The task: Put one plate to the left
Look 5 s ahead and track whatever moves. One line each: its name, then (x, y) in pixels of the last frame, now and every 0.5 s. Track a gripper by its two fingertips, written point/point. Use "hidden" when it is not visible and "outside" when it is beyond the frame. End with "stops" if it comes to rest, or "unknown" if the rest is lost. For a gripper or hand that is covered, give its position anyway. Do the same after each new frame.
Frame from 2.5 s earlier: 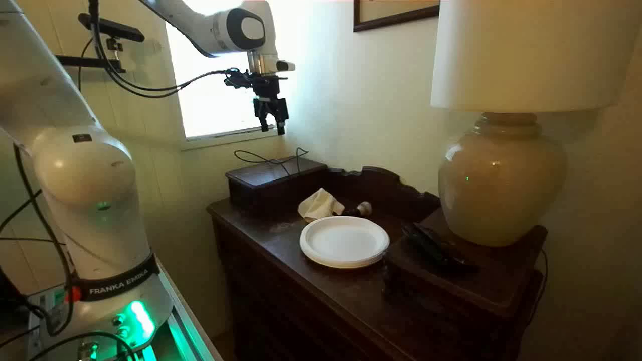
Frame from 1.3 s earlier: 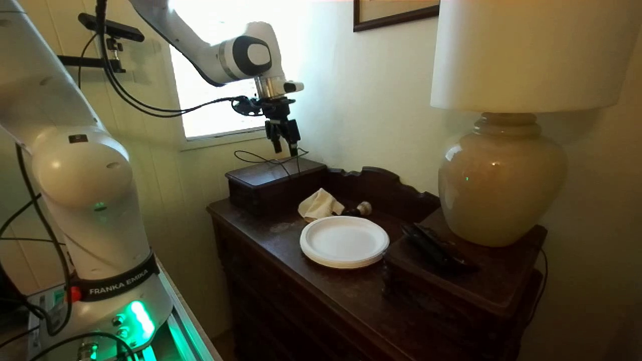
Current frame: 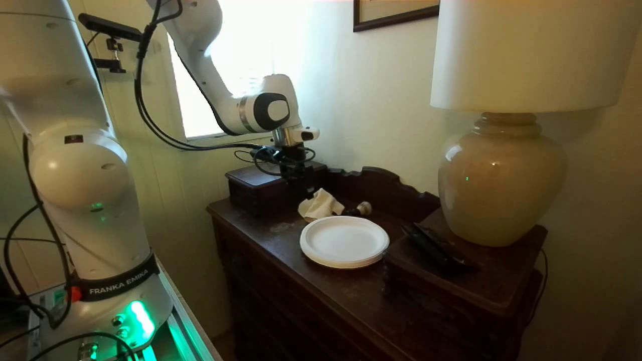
white paper plate: (344, 240) (344, 240) (344, 240) (344, 240) (344, 240) (345, 240) (346, 240) (347, 237) (344, 230) (345, 217) (345, 200)
gripper: (310, 198)/(294, 192) (318, 210)/(301, 202) (319, 223)/(305, 216) (318, 227)/(305, 221) (316, 229)/(306, 224) (314, 227)/(308, 225) (317, 225)/(311, 223) (319, 221)/(314, 219) (318, 209)/(316, 208) (319, 196)/(317, 196) (320, 175)/(320, 175)

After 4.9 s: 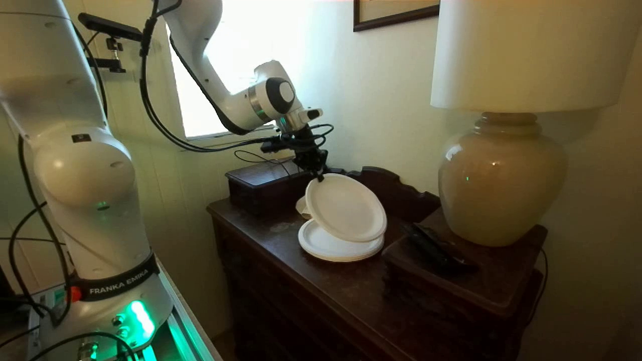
white paper plate: (346, 208) (342, 181) (319, 150) (299, 132) (289, 128) (284, 129) (279, 139) (275, 153) (275, 159) stops
gripper: (321, 180)/(321, 180) (313, 161)/(313, 161) (289, 142)/(288, 142) (270, 127)/(270, 128) (257, 129)/(257, 129) (256, 129)/(256, 129) (251, 138)/(251, 139) (250, 154)/(250, 154) (249, 164)/(249, 164) (253, 162)/(248, 167) (256, 142)/(243, 154)

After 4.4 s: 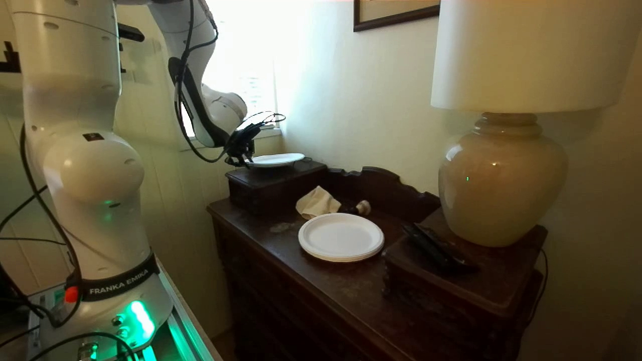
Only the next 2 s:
gripper: (252, 164)/(248, 168) (256, 146)/(244, 158) (251, 132)/(232, 142) (242, 120)/(221, 122) (248, 106)/(229, 105)

